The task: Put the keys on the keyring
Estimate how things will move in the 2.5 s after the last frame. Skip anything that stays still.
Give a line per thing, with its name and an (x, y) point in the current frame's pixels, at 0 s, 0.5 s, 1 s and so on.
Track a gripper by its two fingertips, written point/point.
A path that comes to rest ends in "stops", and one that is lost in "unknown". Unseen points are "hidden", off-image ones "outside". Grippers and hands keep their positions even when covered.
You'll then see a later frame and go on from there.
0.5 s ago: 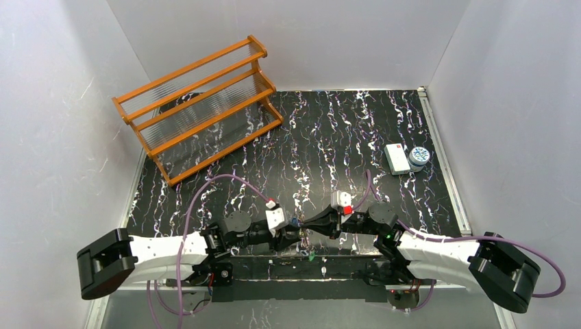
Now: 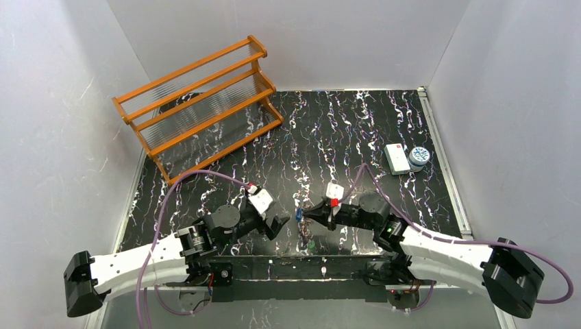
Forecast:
keyring with colorful tagged keys: (305, 229) (279, 218) (268, 212) stops
robot's left gripper: (272, 193)/(288, 215) (255, 173)/(279, 193) (233, 166)/(259, 177) (216, 173)/(242, 177) (195, 176)/(223, 175) (197, 170)/(223, 171)
robot's right gripper: (303, 212)/(303, 212) (277, 197)/(278, 195) (278, 190)/(287, 173) (324, 170)/(341, 159) (365, 171)/(389, 170) (364, 169)/(388, 167)

